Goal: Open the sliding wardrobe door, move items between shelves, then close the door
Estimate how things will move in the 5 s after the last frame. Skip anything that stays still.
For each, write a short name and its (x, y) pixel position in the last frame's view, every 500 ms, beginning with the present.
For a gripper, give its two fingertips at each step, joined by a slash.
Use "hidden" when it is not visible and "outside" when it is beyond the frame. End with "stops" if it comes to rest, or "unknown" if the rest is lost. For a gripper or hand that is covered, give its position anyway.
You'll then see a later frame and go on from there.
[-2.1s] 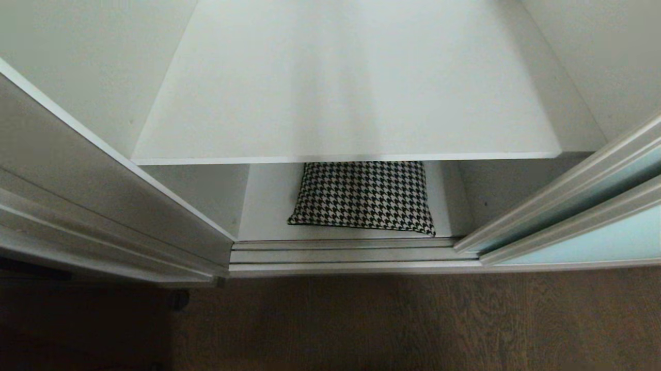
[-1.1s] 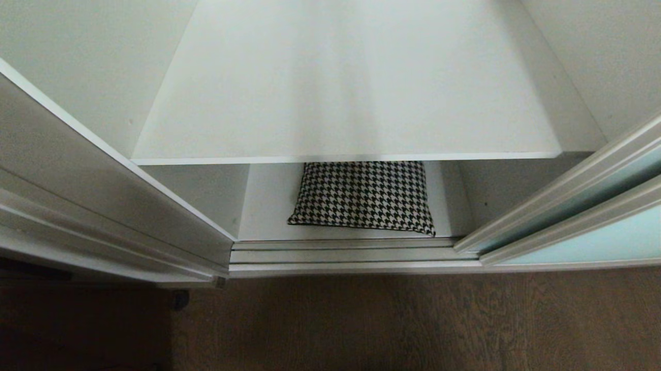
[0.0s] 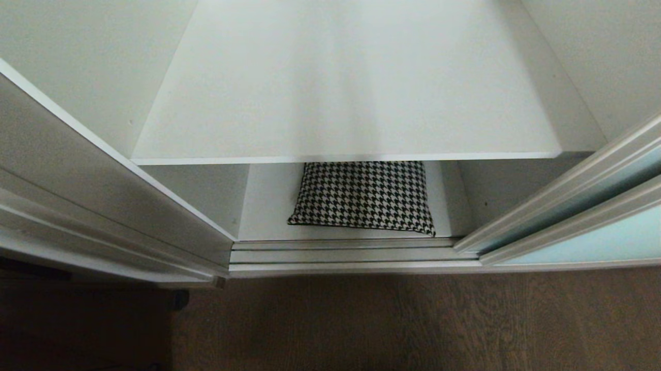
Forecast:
robot's left gripper: outside outside outside outside outside (143, 350)/(144, 350) (218, 325)/(219, 324) (259, 315)/(260, 315) (266, 284)/(267, 284) (273, 251)/(273, 251) (280, 239)/(280, 239)

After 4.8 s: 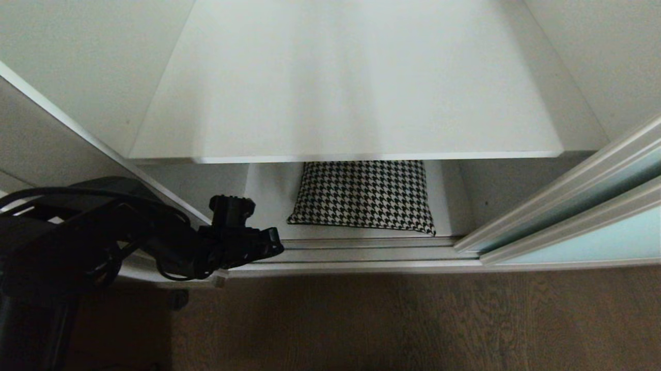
houndstooth patchwork pillow: (362, 173) (362, 173) (362, 173) (362, 173) (362, 173) (362, 173) (362, 173) (364, 174) (361, 179) (353, 190) (348, 200)
robot's left gripper: (277, 241)/(278, 241) (284, 238)/(284, 238) (284, 230)/(293, 227) (283, 220)/(303, 212) (293, 213)/(316, 205) (293, 215)/(318, 211) (294, 210)/(318, 206) (302, 209)/(309, 208) (305, 221)/(306, 221) (300, 237)/(300, 236) (293, 250)/(294, 250)

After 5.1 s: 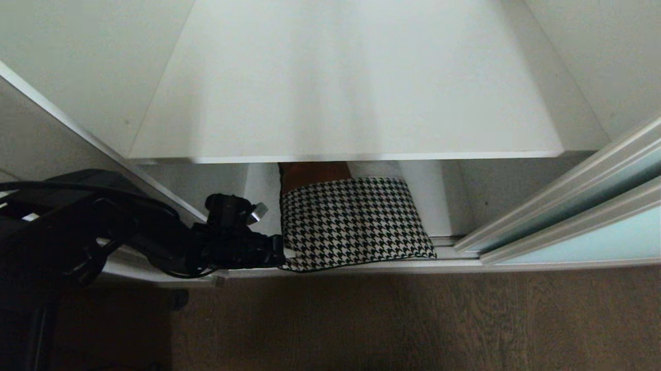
robot's right gripper: outside outside outside outside outside (575, 312)/(576, 312) (514, 295)/(514, 296) (486, 290)/(487, 290) (466, 299)/(466, 299) (450, 305)/(450, 305) (433, 295)/(450, 295)

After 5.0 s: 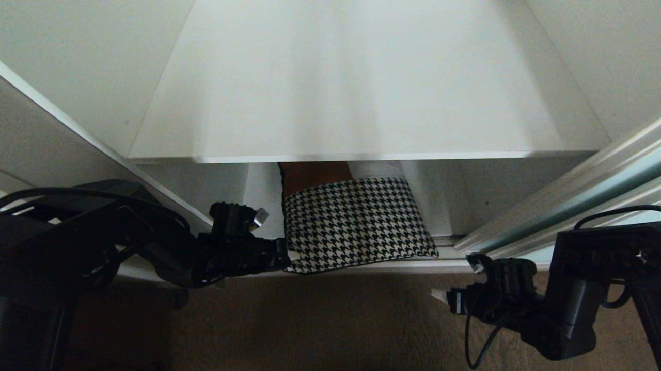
houndstooth patchwork pillow: (347, 204) (347, 205) (346, 206) (346, 206) (344, 206) (339, 204) (336, 202) stops
robot's right gripper: (433, 295)/(450, 295) (421, 279)/(445, 283) (413, 264)/(438, 270) (410, 257)/(436, 263) (409, 249)/(435, 256) (411, 238)/(436, 245) (409, 233)/(434, 241) (404, 228)/(428, 237) (402, 220)/(426, 231) (407, 218)/(430, 228) (411, 225)/(434, 235)

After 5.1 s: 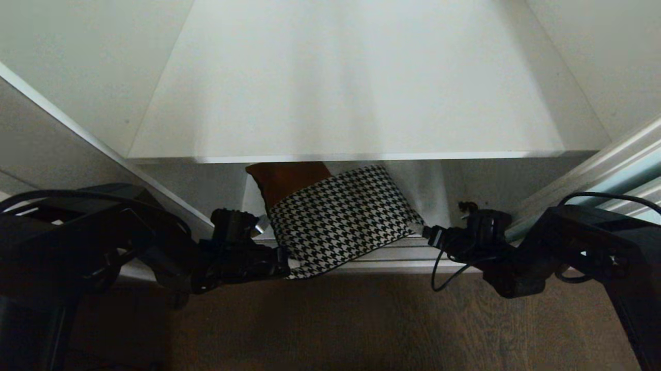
robot's right gripper: (409, 224)/(432, 234) (403, 224)/(426, 233) (404, 223)/(426, 234) (405, 216)/(426, 230) (405, 215)/(426, 229) (411, 221)/(419, 227) (414, 226)/(415, 226) (418, 233)/(418, 233) (422, 239)/(423, 239) (426, 237)/(426, 237) (435, 230)/(435, 230)

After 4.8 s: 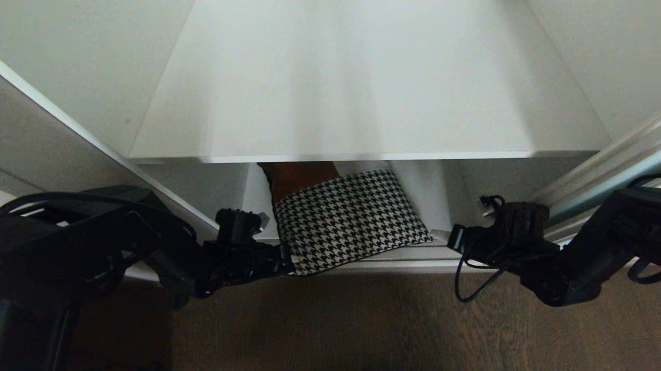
houndstooth patchwork pillow: (339, 203) (338, 206) (337, 209) (337, 211) (334, 213) (329, 213) stops
robot's left gripper: (295, 257)/(295, 257) (295, 264)/(295, 264) (296, 266)/(296, 266) (297, 273)/(298, 273) (299, 277)/(299, 276) stops
robot's right gripper: (434, 231)/(434, 232) (436, 233)/(437, 233) (422, 236)/(432, 240) (416, 241)/(436, 248) (410, 238)/(433, 245) (407, 230)/(431, 237) (404, 222)/(428, 231) (411, 221)/(434, 232) (410, 214)/(430, 227) (406, 210)/(425, 224) (403, 205)/(422, 220)

